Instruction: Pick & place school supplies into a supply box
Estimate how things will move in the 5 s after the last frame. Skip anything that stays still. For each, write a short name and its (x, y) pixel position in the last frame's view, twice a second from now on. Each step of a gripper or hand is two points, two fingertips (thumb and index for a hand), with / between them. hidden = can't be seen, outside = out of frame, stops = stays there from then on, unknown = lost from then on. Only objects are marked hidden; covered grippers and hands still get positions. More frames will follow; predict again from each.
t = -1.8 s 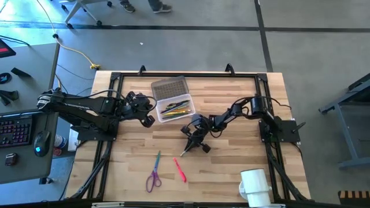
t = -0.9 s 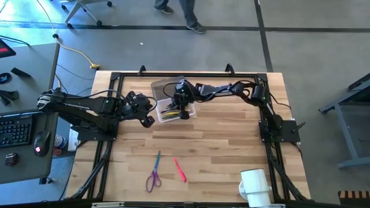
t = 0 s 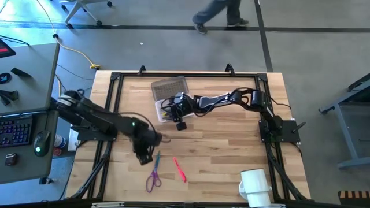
purple-handled scissors: (154, 173) (154, 173) (154, 173) (153, 169) (155, 160) (166, 130) (173, 111) (173, 109) (172, 110) stops
robot's left gripper: (142, 159)/(143, 161) (146, 176)/(149, 180) (146, 177)/(148, 181) (146, 169)/(147, 171) (147, 162)/(147, 163) (154, 130)/(155, 131) (164, 108)/(164, 109) (164, 107)/(164, 108) (159, 104)/(160, 108) (175, 104)/(176, 107) (174, 103)/(174, 107)
robot's right gripper: (167, 119)/(166, 116) (166, 121)/(165, 118) (162, 118)/(161, 115) (164, 102)/(164, 97) (177, 106)/(176, 101) (185, 106)/(184, 101) (189, 103)/(188, 98) (192, 100)/(192, 95) (193, 100)/(192, 95) (196, 103)/(196, 98) (201, 107)/(200, 103)

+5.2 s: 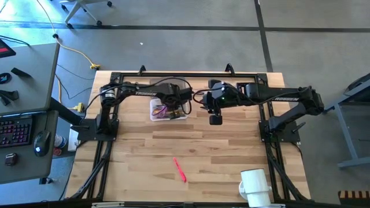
robot's left gripper: (172, 103)/(172, 107) (171, 102)/(171, 105) (172, 98)/(173, 101) (172, 101)/(173, 105) (159, 94)/(161, 98) (138, 94)/(140, 97) (135, 110)/(138, 113) (137, 111)/(139, 114) (139, 112)/(142, 115) stops
robot's right gripper: (201, 107)/(201, 103) (202, 108)/(202, 103) (201, 109)/(201, 105) (202, 110)/(201, 105) (199, 123)/(198, 118) (195, 139)/(194, 135) (186, 158)/(185, 153) (180, 157)/(180, 153) (180, 166)/(181, 162) (176, 175)/(177, 172) (175, 169)/(176, 166)

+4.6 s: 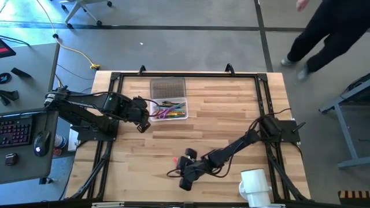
robot's right gripper: (176, 172)/(176, 169) (173, 168)/(173, 165) (171, 167)/(171, 164) (177, 170)/(178, 163) (177, 169)/(178, 161) (177, 165)/(179, 157) (182, 161)/(183, 153) (180, 173)/(177, 166) (181, 178)/(175, 173) (183, 170)/(177, 166) (187, 168)/(184, 166)

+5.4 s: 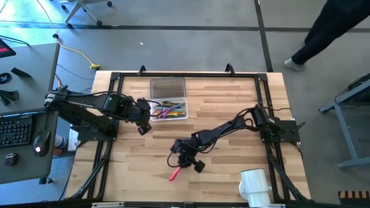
pink pen: (177, 170) (172, 121) (172, 110) stops
robot's left gripper: (145, 114)/(147, 117) (144, 114)/(147, 117) (145, 113)/(147, 116) (144, 110)/(146, 114) (122, 99)/(125, 102) (131, 111)/(130, 115) (142, 121)/(141, 125) (146, 124)/(145, 128) stops
robot's right gripper: (184, 166)/(183, 166) (174, 122)/(173, 121) (173, 109)/(173, 108) (173, 108)/(172, 103) (203, 108)/(203, 102) (222, 121)/(222, 116) (237, 125)/(237, 120) (235, 129)/(234, 125) stops

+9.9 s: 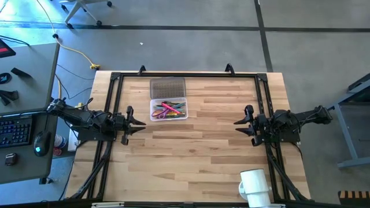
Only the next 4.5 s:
human hand: outside outside outside outside outside outside outside (25, 178)/(30, 170) (31, 145)/(37, 134) (32, 146)/(39, 135)

